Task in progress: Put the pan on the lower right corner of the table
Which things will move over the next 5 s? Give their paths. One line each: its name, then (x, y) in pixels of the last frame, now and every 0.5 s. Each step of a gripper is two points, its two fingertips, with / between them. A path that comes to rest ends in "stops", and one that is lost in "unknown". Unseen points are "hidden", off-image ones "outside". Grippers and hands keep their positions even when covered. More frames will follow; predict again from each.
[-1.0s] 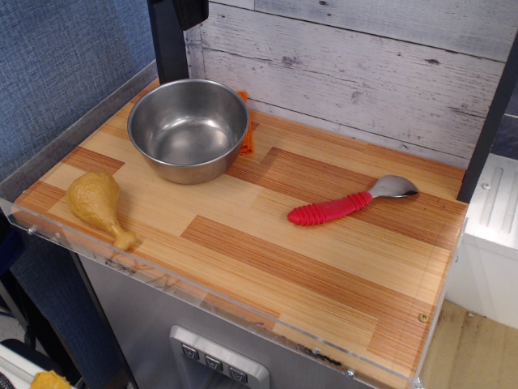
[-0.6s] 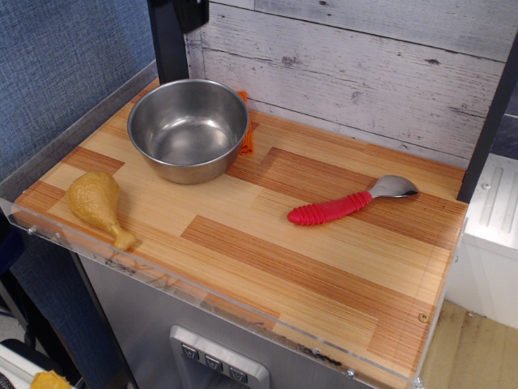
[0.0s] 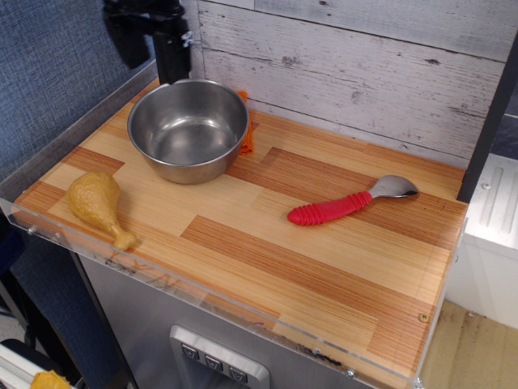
steel pan: (189, 131) (189, 131) (189, 131) (188, 134) (183, 146) (177, 149) (165, 100) (198, 87) (247, 122) (288, 189) (316, 242)
black robot gripper: (176, 79)/(138, 63) (135, 89)/(91, 80) (143, 130)/(99, 122) (157, 150)/(118, 142) (139, 157)/(129, 152) (132, 151)/(123, 146) (123, 102)/(114, 97) (158, 84)/(149, 79) (207, 109)/(198, 102) (252, 164)/(245, 154) (283, 211)/(278, 201)

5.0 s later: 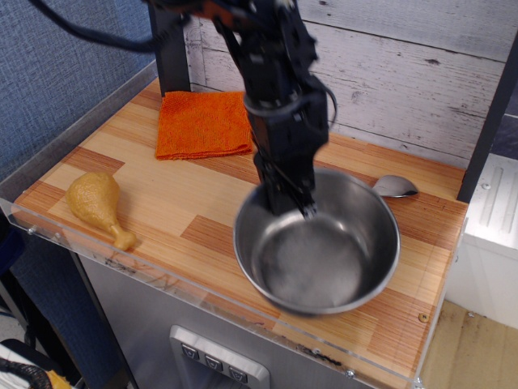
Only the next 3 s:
steel pan: (316, 242) (328, 259) (340, 267) (346, 271) stops
black robot gripper: (283, 211)/(278, 201) (296, 229)/(291, 218) (299, 243)/(292, 232) (298, 239)/(282, 217) (298, 217)/(271, 176) (272, 153)/(241, 117) (246, 89)/(210, 58)

